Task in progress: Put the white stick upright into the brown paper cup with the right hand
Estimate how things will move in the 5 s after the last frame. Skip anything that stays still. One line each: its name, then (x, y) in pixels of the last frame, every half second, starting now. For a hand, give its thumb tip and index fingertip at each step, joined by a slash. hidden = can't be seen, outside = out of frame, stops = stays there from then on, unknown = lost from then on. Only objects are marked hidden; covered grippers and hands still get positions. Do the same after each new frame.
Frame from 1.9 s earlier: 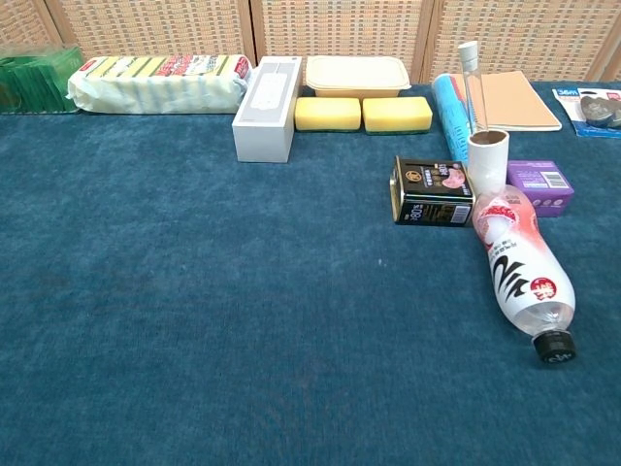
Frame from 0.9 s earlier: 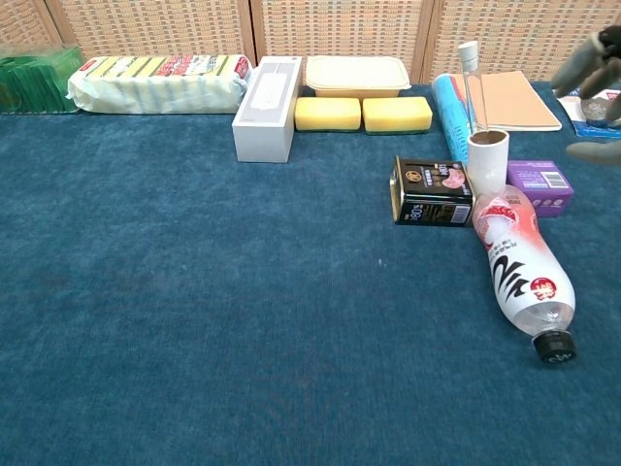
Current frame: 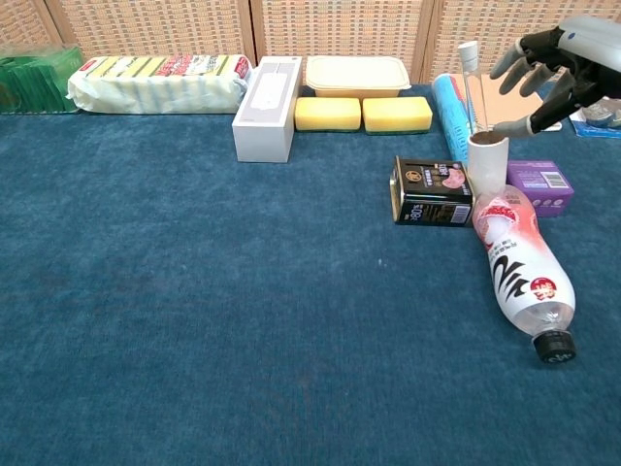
clear test tube with white cap: (476, 116) (476, 116) (476, 116) (476, 116) (476, 117) (476, 118) (475, 121) (474, 123) (471, 116) (473, 90) (480, 57)
right robot hand: (495, 128)/(492, 77) (500, 121)/(497, 70) (479, 128)/(478, 78) (467, 133)/(469, 87) (468, 130)/(470, 94) (473, 129)/(474, 100) (468, 129)/(471, 104) (463, 129)/(470, 107) (457, 120)/(467, 98) (457, 87)/(469, 64) (461, 45)/(475, 19)

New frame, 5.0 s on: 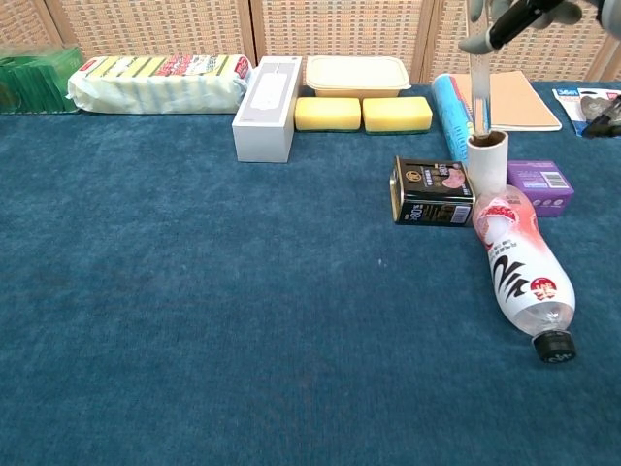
clear test tube with white cap: (479, 60) (488, 6) (573, 90) hidden hidden (617, 266) (583, 184) (515, 103) (462, 83) (439, 60) (445, 43)
right robot hand: (461, 45)/(475, 19) outside outside outside outside outside (472, 136)/(523, 113) (440, 118)/(490, 97) (403, 74)/(444, 56) (393, 42)/(424, 25) (403, 28)/(429, 13)

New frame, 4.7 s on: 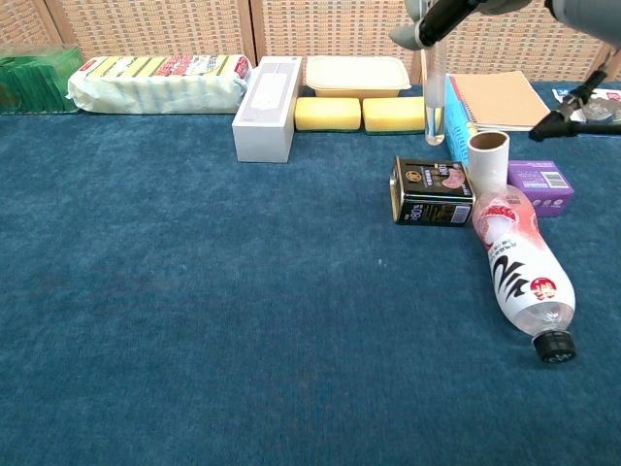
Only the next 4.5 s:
clear test tube with white cap: (434, 50) (454, 36) (474, 40) (496, 46) (493, 60) (489, 79) (489, 104) (494, 121) (502, 117) (494, 118)
right robot hand: (392, 35)/(418, 19) (413, 22)/(438, 6) (434, 30)/(457, 15) (457, 38)/(480, 22) (455, 52)/(477, 37) (452, 68)/(472, 53) (457, 99)/(475, 80) (466, 122)/(482, 100) (475, 119)/(481, 92) (482, 119)/(483, 78)

